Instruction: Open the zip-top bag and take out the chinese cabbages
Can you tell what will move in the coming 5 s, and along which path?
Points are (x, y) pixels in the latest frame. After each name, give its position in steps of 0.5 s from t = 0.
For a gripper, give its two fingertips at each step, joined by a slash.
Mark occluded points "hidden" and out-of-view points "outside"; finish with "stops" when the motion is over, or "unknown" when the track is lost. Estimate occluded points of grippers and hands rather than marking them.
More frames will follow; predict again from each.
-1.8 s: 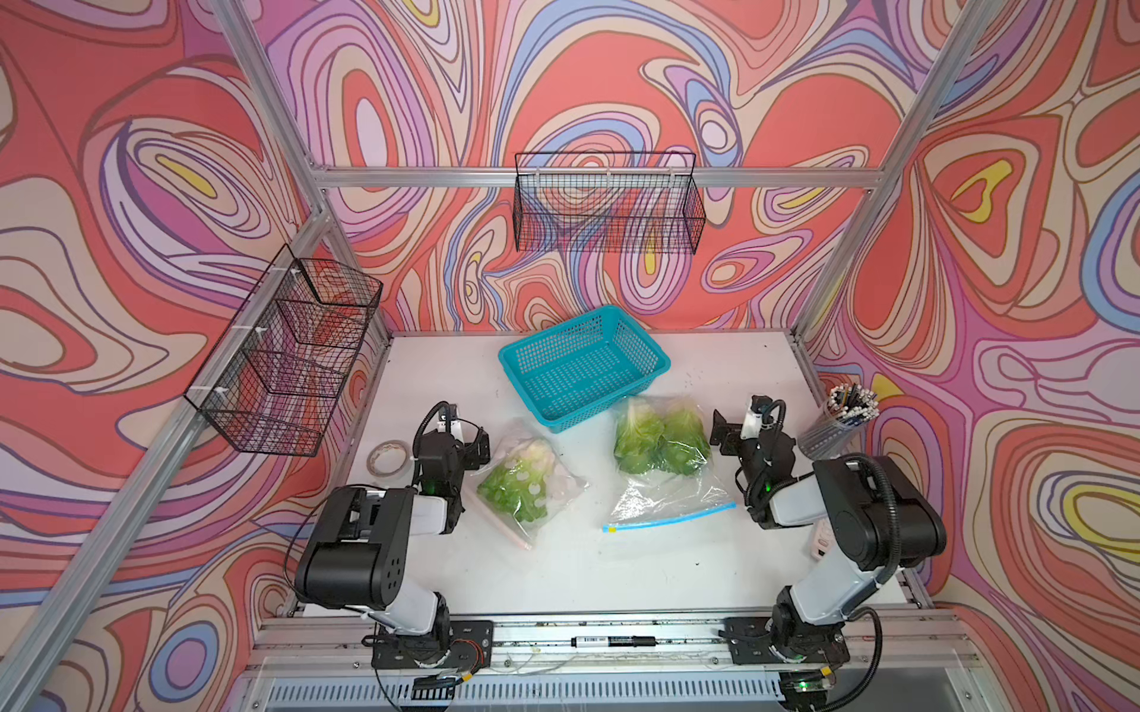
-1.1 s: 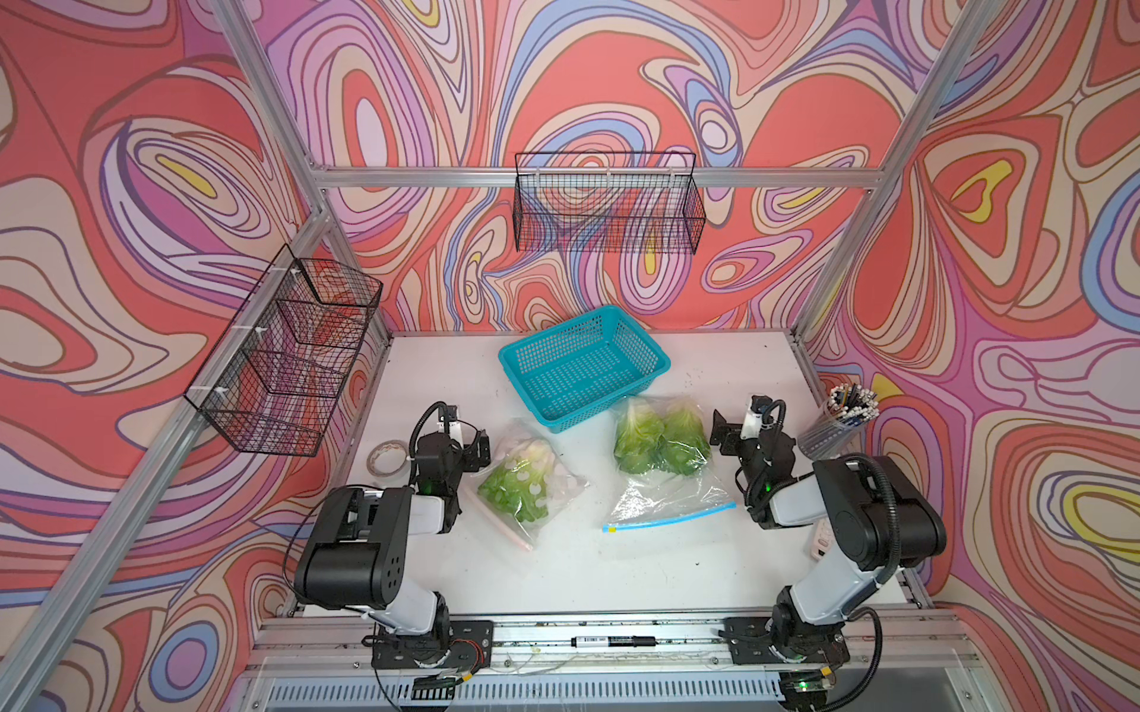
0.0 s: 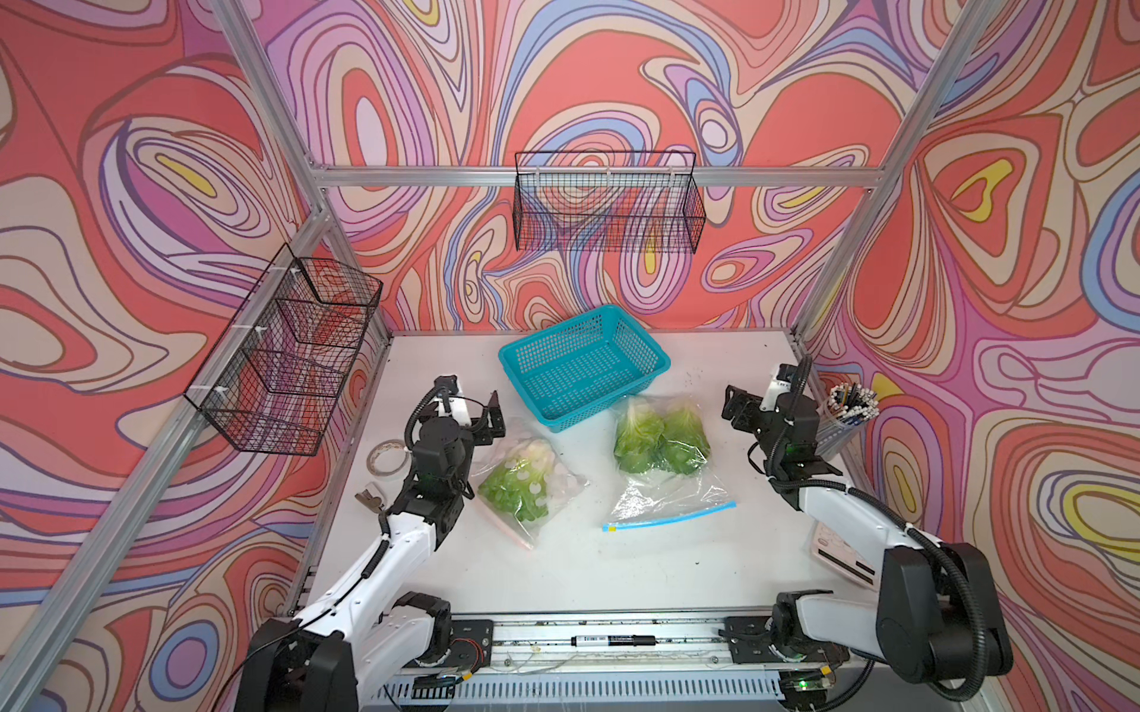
clear blue-zip bag of chinese cabbages: (664, 463) (664, 463) (664, 463) (664, 463) (663, 463) (657, 459) (654, 452) (654, 439) (654, 434) stops
robot's left gripper: (447, 396)/(495, 394) (538, 419)/(582, 438) (559, 430)/(601, 449) (560, 430)/(603, 446) (557, 431)/(600, 446) (553, 437)/(598, 450) (550, 445)/(594, 460) (561, 456)/(597, 479) (579, 470)/(606, 500) (597, 458)/(618, 483) (606, 462)/(615, 473)
robot's right gripper: (728, 389)/(764, 399) (721, 433)/(755, 450) (710, 462)/(739, 481) (706, 478)/(732, 499) (701, 490)/(717, 512) (695, 489)/(701, 500) (695, 474)/(695, 474) (691, 441)/(691, 441) (691, 432)/(691, 432) stops

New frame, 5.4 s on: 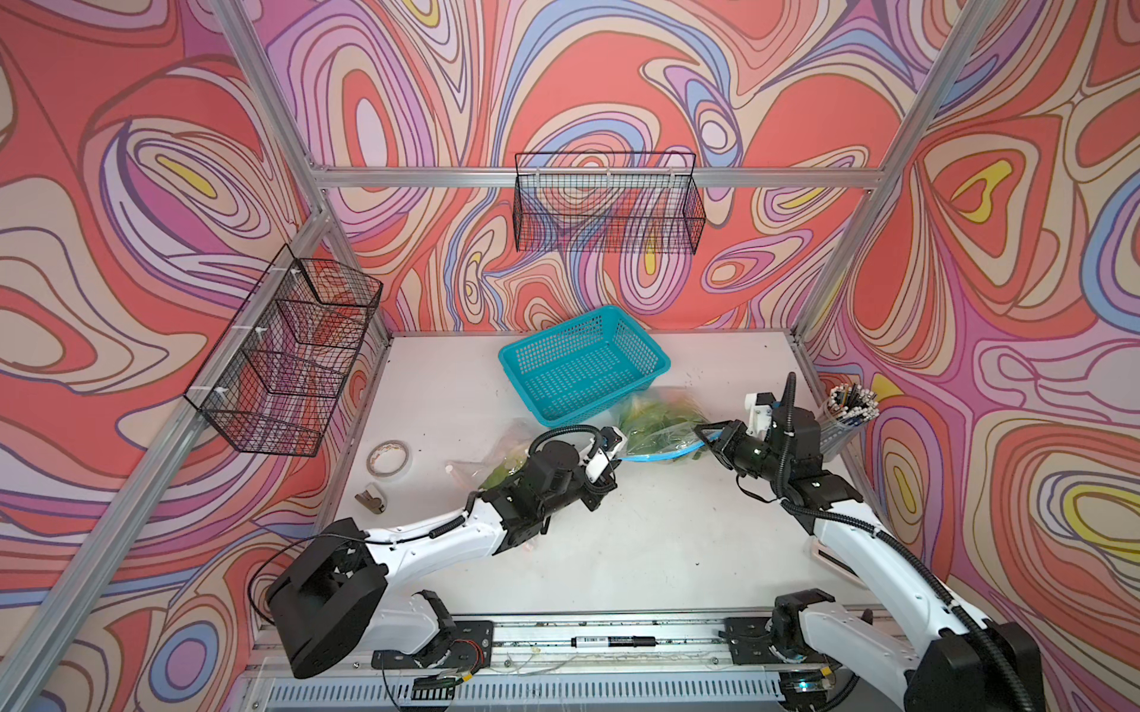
robot's left gripper: (618, 459)/(621, 462) (630, 451)/(633, 453) (644, 451)/(647, 454) (641, 452)/(643, 455) (634, 446)/(636, 448) (633, 449)/(636, 451) (634, 451)/(636, 453) (633, 451)/(635, 453) (617, 449)/(632, 467) stops
robot's right gripper: (696, 428)/(700, 433) (716, 422)/(740, 434) (718, 421)/(745, 417) (677, 435)/(701, 420) (647, 450)/(668, 427) (642, 454)/(658, 432) (638, 452)/(650, 434) (638, 449)/(642, 441) (639, 446)/(639, 446) stops

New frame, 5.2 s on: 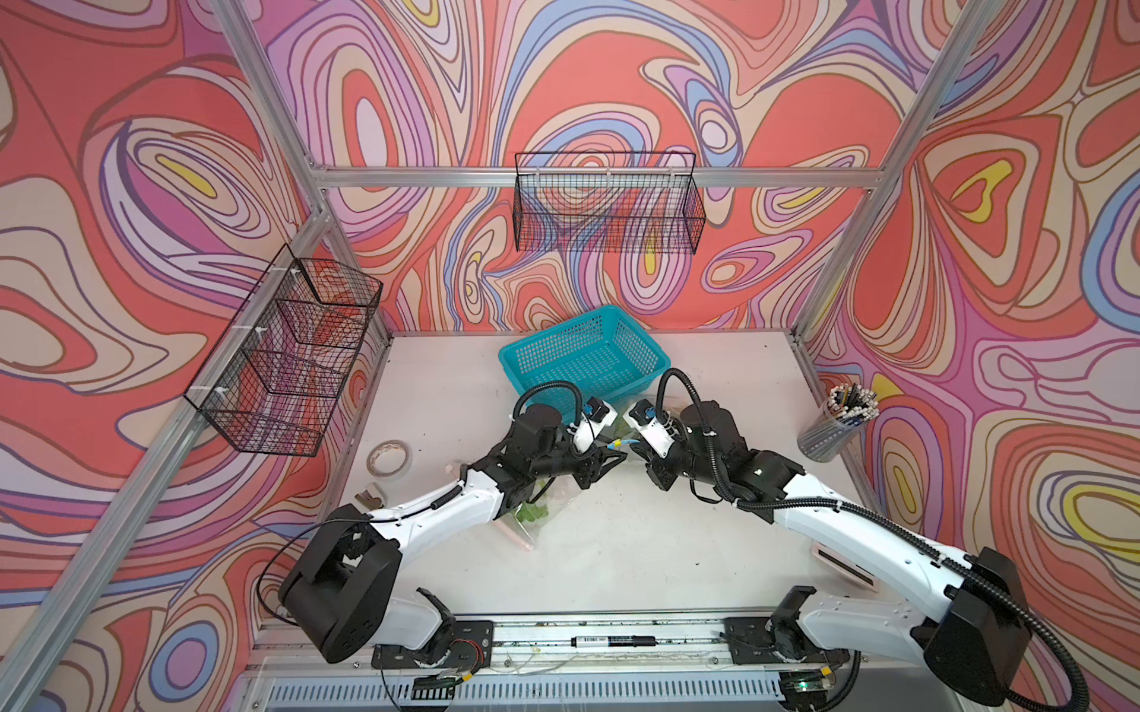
robot's left gripper: (618, 445)/(626, 457) (622, 448)/(624, 451) (622, 449)/(623, 450) (622, 452)/(622, 452) (621, 449)/(621, 449) (608, 442)/(608, 442) (601, 439)/(605, 444) (607, 433)/(615, 443) (610, 437)/(616, 446) (613, 442)/(614, 442) (600, 429)/(600, 430)
robot's right gripper: (631, 447)/(631, 447) (632, 448)/(632, 448) (626, 446)/(629, 442) (613, 448)/(616, 443) (615, 445)/(616, 444) (629, 444)/(629, 444) (638, 448)/(638, 448) (637, 448)/(637, 448) (637, 447)/(637, 446) (640, 445)/(640, 445) (666, 449)/(666, 449)

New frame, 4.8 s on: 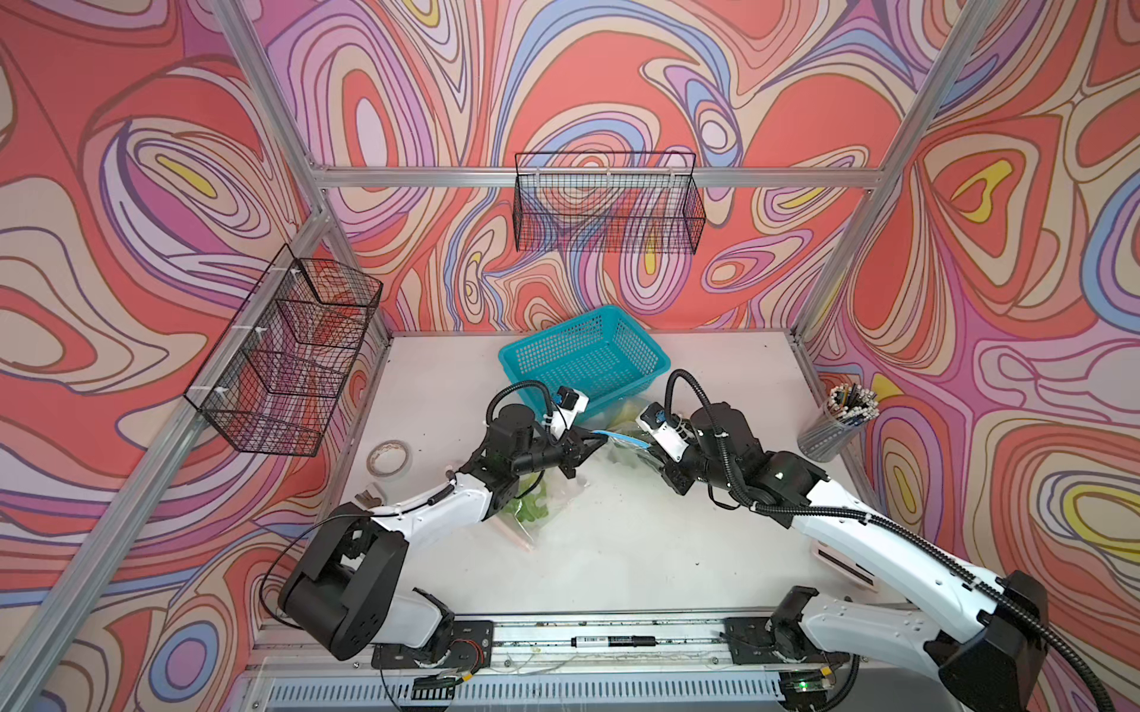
clear blue-zip bag of chinese cabbages: (647, 436) (643, 434) (640, 435) (637, 437) (638, 438) (639, 438) (641, 438) (643, 438) (658, 443) (674, 444) (683, 442)
robot's left gripper: (606, 438)/(606, 438) (591, 423)/(591, 423) (586, 424)/(586, 424) (588, 448)/(588, 448) (565, 433)/(585, 448) (578, 418)/(596, 438) (588, 428)/(600, 447) (603, 450)/(603, 450) (638, 453)/(638, 454) (671, 445)/(671, 446) (671, 454)/(671, 454)
robot's right gripper: (652, 449)/(652, 449) (682, 450)/(683, 450) (696, 449)/(697, 449) (679, 440)/(680, 439) (677, 442)/(677, 442) (677, 442)/(677, 442) (675, 444)/(675, 443) (677, 443)/(677, 442) (687, 437)/(703, 429) (691, 451)/(715, 447) (677, 454)/(691, 453)

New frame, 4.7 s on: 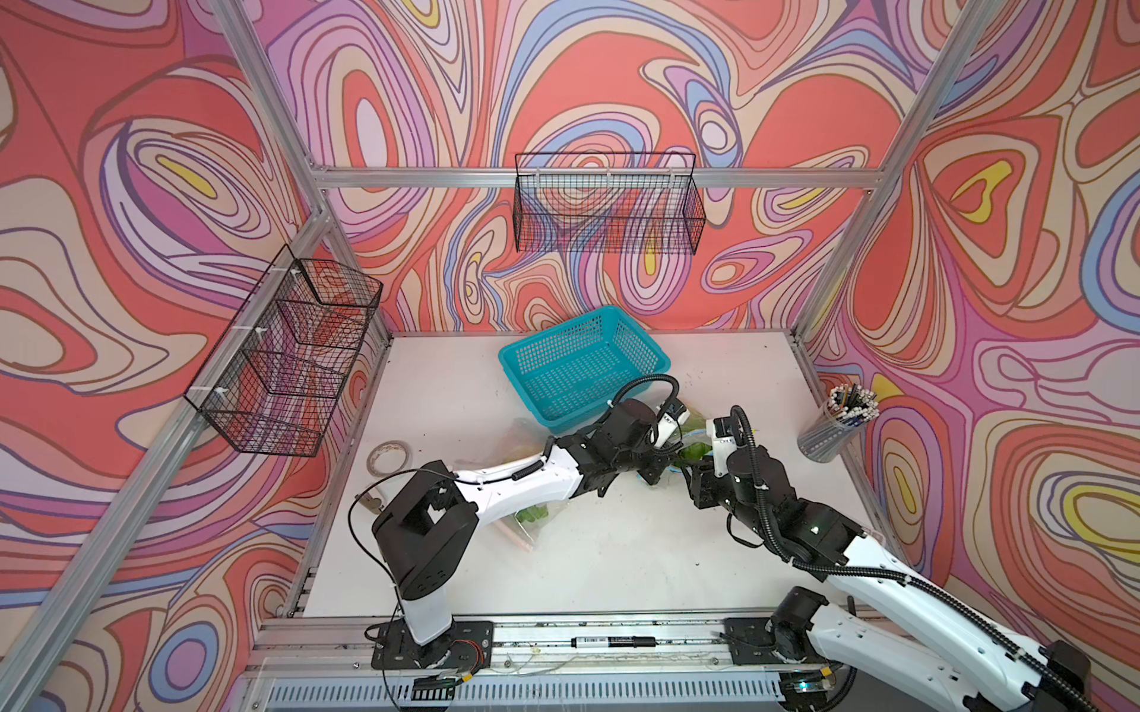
robot's left gripper: (675, 449)/(675, 449) (672, 455)/(673, 455) (673, 453)/(673, 454) (685, 466)/(685, 466) (689, 467)/(689, 468) (690, 469)/(691, 469) (692, 470)/(692, 470) (699, 472)/(699, 472) (707, 479)/(707, 480) (711, 489)/(712, 490) (710, 494)/(710, 495)
robot's right gripper: (681, 462)/(701, 459) (677, 452)/(687, 451) (688, 469)/(694, 469) (702, 484)/(712, 486) (689, 463)/(701, 467) (687, 456)/(696, 461) (684, 451)/(691, 455) (683, 453)/(689, 457) (685, 443)/(693, 447) (681, 442)/(688, 446) (675, 445)/(677, 446)

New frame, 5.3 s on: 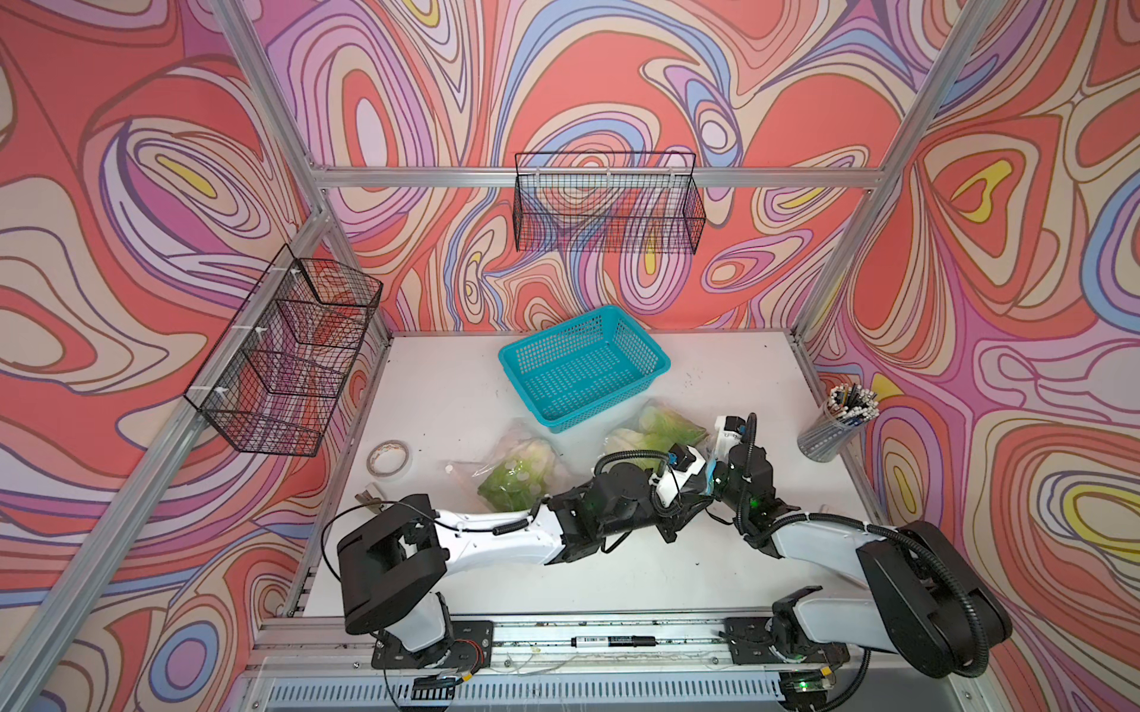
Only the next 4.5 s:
robot's left gripper: (706, 490)/(714, 500) (635, 439)/(665, 461) (619, 431)/(649, 448) (620, 413)/(649, 428) (637, 427)/(657, 437) (642, 445)/(652, 448) (620, 444)/(633, 447) (611, 442)/(631, 444) (625, 444)/(632, 444) (622, 442)/(622, 442)

